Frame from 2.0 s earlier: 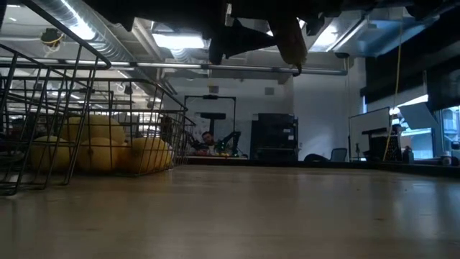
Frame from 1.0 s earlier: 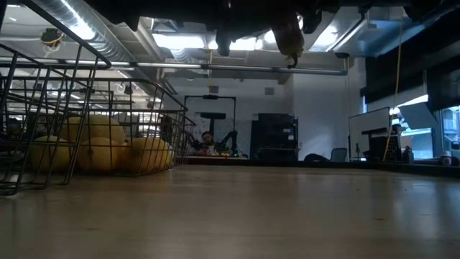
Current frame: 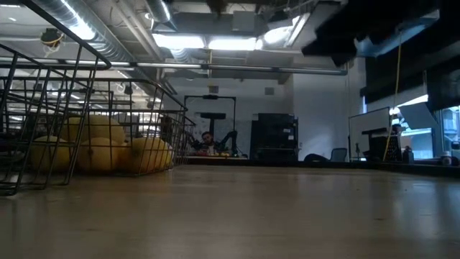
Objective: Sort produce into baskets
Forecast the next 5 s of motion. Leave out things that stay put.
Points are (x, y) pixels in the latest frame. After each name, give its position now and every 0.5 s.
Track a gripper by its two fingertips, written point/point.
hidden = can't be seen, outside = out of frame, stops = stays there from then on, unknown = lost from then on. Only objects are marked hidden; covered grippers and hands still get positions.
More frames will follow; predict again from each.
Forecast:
dark red onion: hidden hidden hidden hidden hidden hidden (6, 162) (4, 174) stops
robot's right gripper: (315, 36)/(303, 53) (314, 59)/(303, 73) (311, 59)/(302, 72) (310, 60)/(301, 73) (310, 60)/(301, 72) (310, 60)/(301, 72) (310, 60)/(301, 72) (305, 52)/(297, 65) (382, 37)/(359, 55) outside outside

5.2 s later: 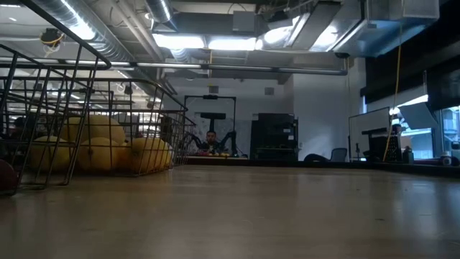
yellow lemon: hidden hidden hidden hidden hidden (451, 81) (387, 54) (323, 27) (271, 4) (265, 1) (265, 0)
robot's left gripper: outside (201, 15)/(187, 4) (211, 9)/outside (211, 13)/outside (211, 12)/outside (209, 7)/outside (231, 25)/(225, 7) (259, 35)/(260, 13) (269, 18)/outside (273, 11)/outside (275, 4)/outside
robot's right gripper: outside outside outside outside outside outside (349, 50)/(339, 54) (290, 10)/(287, 15) outside outside outside

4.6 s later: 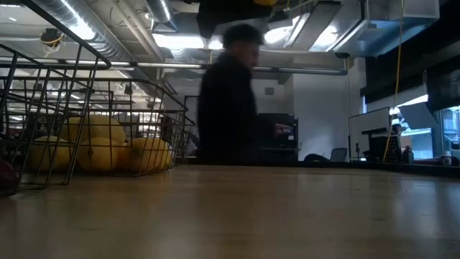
yellow lemon: (264, 1) (265, 0) (242, 4) (174, 15) (142, 84) (137, 112) (134, 133) stops
oblong yellow fruit: (93, 131) (93, 131) (93, 131) (93, 131) (93, 131) (90, 136) (88, 140) stops
robot's left gripper: (273, 10)/outside (275, 4)/outside (266, 14)/outside (180, 38)/(181, 28) (134, 101)/(136, 100) (119, 127)/(122, 127) (117, 129)/(123, 128) (140, 77)/(141, 66) (139, 36)/(135, 26) (132, 58)/(129, 55) (115, 55)/(115, 55)
robot's right gripper: outside outside outside (338, 38)/(333, 46) (346, 111)/(347, 107) (346, 118)/(347, 114) (344, 117)/(346, 114) (333, 108)/(333, 106) (275, 74)/(274, 78) (262, 55)/(261, 59) (287, 37)/(286, 40)

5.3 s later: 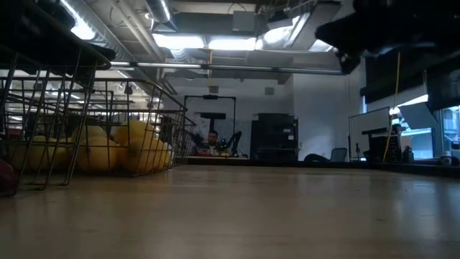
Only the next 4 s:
robot's right gripper: (315, 32)/(313, 35) (347, 54)/(345, 57) (373, 62)/(370, 65) (366, 71)/(364, 73) stops

